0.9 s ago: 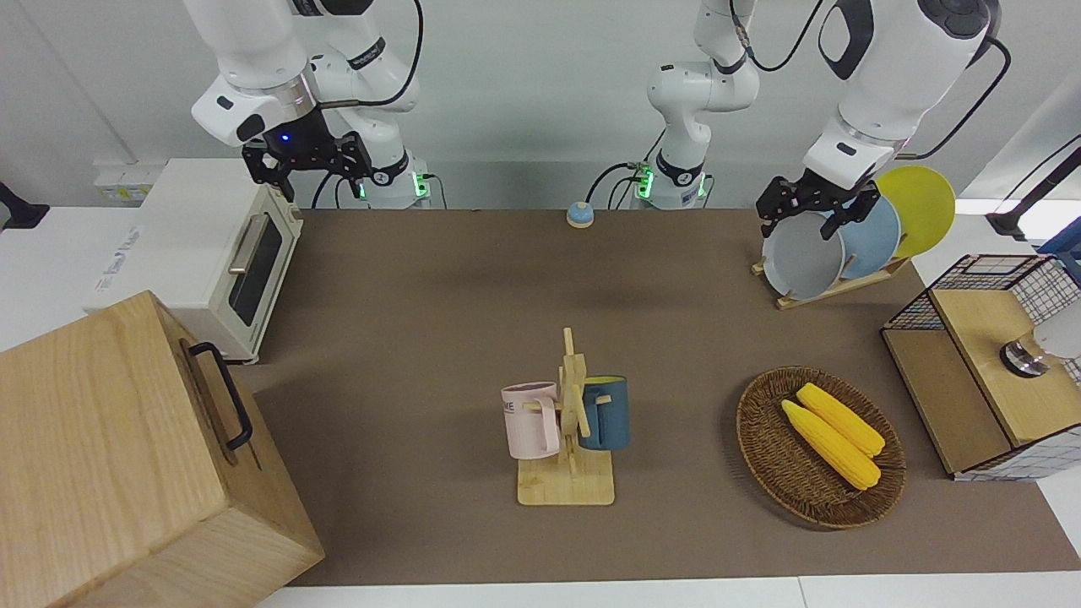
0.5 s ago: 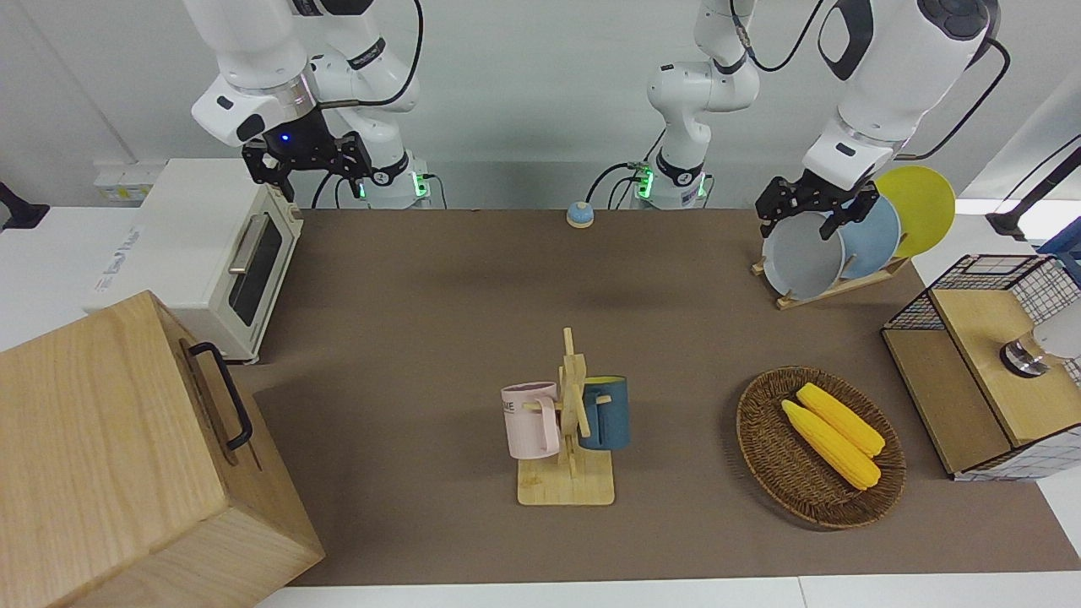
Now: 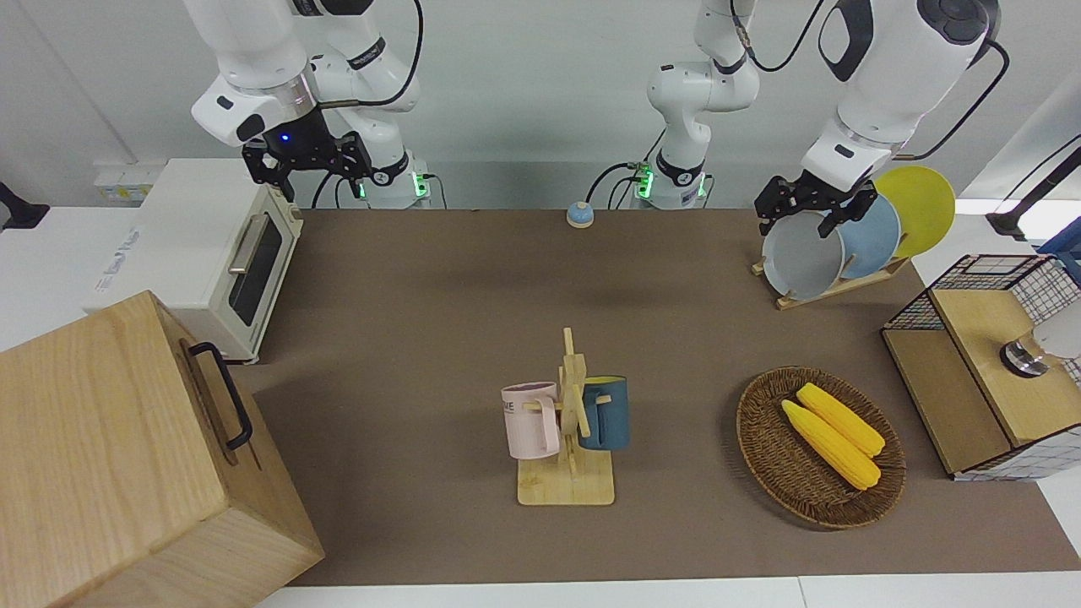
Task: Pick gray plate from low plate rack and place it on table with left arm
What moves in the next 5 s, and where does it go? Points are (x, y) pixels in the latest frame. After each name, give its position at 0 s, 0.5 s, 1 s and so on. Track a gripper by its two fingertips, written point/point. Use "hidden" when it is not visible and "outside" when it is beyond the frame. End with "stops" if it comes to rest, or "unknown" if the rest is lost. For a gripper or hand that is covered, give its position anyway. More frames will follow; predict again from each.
robot's left gripper: (766, 231)/(819, 233) (766, 221)/(819, 222) (754, 210)/(805, 210) (780, 214)/(829, 210) (811, 224)/(858, 214) (816, 232)/(861, 220) (813, 237)/(856, 224) (825, 237)/(845, 230) (832, 236)/(837, 234) (841, 227)/(846, 224) (858, 202)/(864, 200)

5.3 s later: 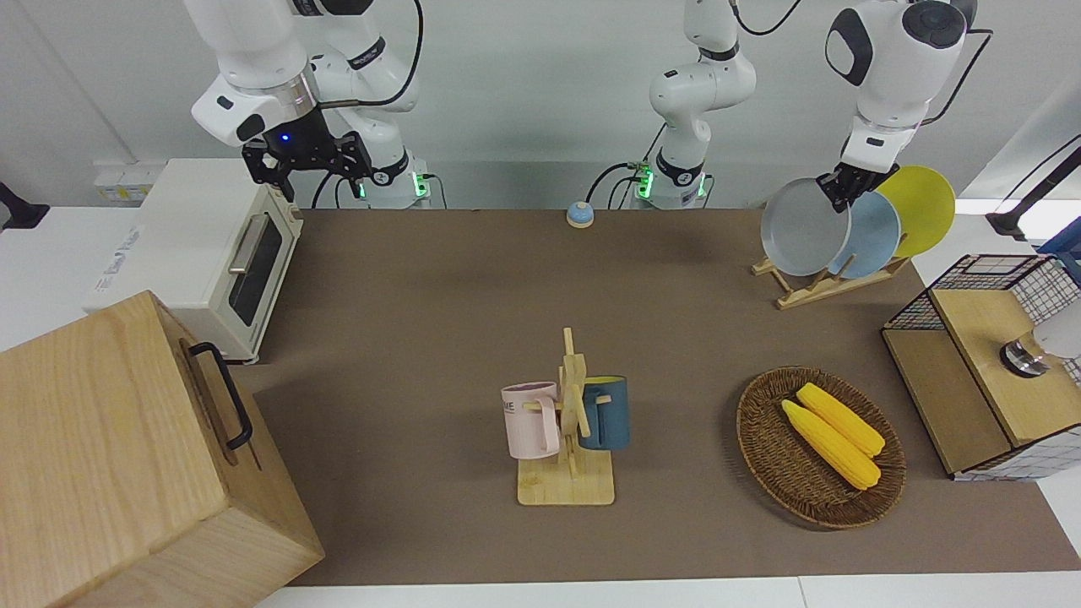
gray plate: (804, 226) (765, 236) (727, 247) (699, 259) (694, 276) (690, 284) (688, 289) stops
robot's left gripper: (839, 207)/(845, 205) (786, 228)/(791, 227) (747, 245)/(751, 246) (737, 262)/(742, 264) (729, 277)/(733, 279) (721, 289)/(725, 291) (714, 286)/(732, 294) (712, 285)/(737, 295) (726, 279)/(756, 287) (746, 252)/(790, 257) (764, 229)/(814, 232)

